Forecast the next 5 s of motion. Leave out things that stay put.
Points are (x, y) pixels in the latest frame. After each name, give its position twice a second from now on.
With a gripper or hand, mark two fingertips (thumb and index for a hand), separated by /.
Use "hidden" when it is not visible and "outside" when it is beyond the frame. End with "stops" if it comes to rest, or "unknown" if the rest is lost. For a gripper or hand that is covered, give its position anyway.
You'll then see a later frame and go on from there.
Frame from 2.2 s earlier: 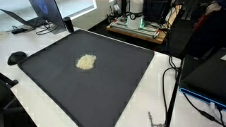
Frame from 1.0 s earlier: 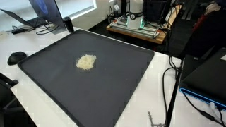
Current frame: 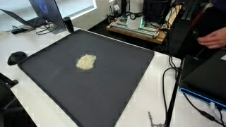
thin wooden stick: (199, 39) (158, 10) (154, 3) (155, 1) (154, 1) (153, 1) hidden hidden (105, 8) (98, 27) (91, 45)
VR controller with white ring: hidden hidden hidden hidden hidden hidden (167, 9) hidden hidden hidden (188, 17)
hand (with wristwatch) on the right: (198, 38)/(197, 41) (159, 9)/(158, 12) (156, 0)/(154, 2) (162, 0)/(159, 2) (185, 17)/(183, 20) (207, 40)/(207, 42) outside outside outside outside outside
hand on the left: outside outside outside outside outside outside (167, 11)/(157, 11) outside outside outside (188, 18)/(178, 23)
gripper: outside outside outside outside outside outside outside outside outside (104, 27)/(107, 27) (91, 43)/(93, 44)

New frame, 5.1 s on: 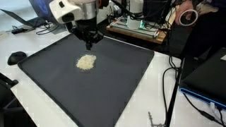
thin wooden stick: (89, 50) (87, 53) (84, 56) (81, 58) (78, 59) (73, 57) (68, 54) (66, 53) (66, 52) (66, 53) (69, 52)
gripper: (88, 45)/(90, 46) (84, 48)/(86, 48) (84, 50)/(86, 50) (79, 55)/(81, 56) (76, 56)/(77, 56) (68, 52)/(70, 53) (64, 49)/(65, 49) (62, 47)/(63, 47) (62, 47)/(63, 47) (62, 47)/(62, 47) (68, 47)/(69, 47)

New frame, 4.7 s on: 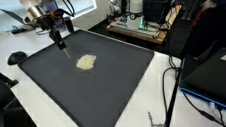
thin wooden stick: (66, 53) (70, 52) (75, 51) (79, 49) (81, 48) (83, 46) (84, 45) (84, 44) (83, 42) (85, 43) (91, 45)
gripper: (63, 47)/(64, 47) (70, 46)/(71, 46) (74, 45)/(74, 45) (79, 45)/(79, 45) (81, 41)/(81, 41) (83, 40)/(84, 40) (83, 39)/(85, 40) (83, 38)/(84, 38) (82, 36)/(84, 36) (85, 37)/(87, 37) (91, 39)/(93, 40)

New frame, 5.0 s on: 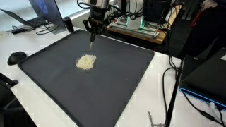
thin wooden stick: (91, 45) (96, 46) (97, 46) (100, 47) (104, 51) (101, 56) (97, 60) (90, 61) (83, 58) (78, 54) (77, 51)
VR controller with white ring: hidden hidden hidden hidden hidden hidden (207, 4) (192, 4) (178, 2) hidden hidden
hand on the left: outside outside outside outside outside outside (206, 1)/(197, 13) (193, 1)/(188, 12) (182, 1)/(178, 9) outside outside
gripper: (91, 39)/(93, 40) (97, 41)/(99, 42) (98, 41)/(100, 42) (103, 43)/(105, 43) (108, 48)/(110, 48) (104, 53)/(105, 53) (97, 56)/(99, 56) (89, 56)/(91, 56) (79, 52)/(82, 52) (73, 48)/(75, 47) (74, 44)/(76, 44)

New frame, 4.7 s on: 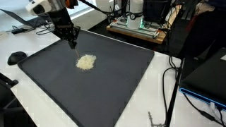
thin wooden stick: (76, 52) (78, 50) (79, 50) (79, 50) (81, 52) (82, 53) (82, 53) (82, 53) (81, 52) (79, 47) (77, 46)
gripper: (72, 45)/(75, 45) (75, 43)/(77, 43) (75, 43)/(77, 43) (76, 45)/(78, 45) (78, 47)/(80, 47) (80, 49)/(81, 49) (80, 49)/(81, 49) (80, 49)/(81, 49) (78, 48)/(80, 48) (76, 41)/(77, 41) (73, 37)/(74, 36)

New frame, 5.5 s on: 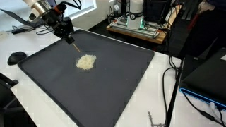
thin wooden stick: (76, 47) (73, 50) (71, 51) (70, 47) (73, 43) (80, 43) (86, 44) (90, 44) (90, 45) (89, 45) (88, 42)
gripper: (71, 42)/(72, 41) (70, 46)/(70, 46) (69, 47)/(69, 47) (66, 42)/(67, 41) (69, 38)/(70, 38) (78, 38)/(79, 38) (85, 38)/(87, 38) (89, 38)/(91, 38) (90, 39)/(92, 39) (89, 39)/(91, 40) (88, 36)/(90, 36)

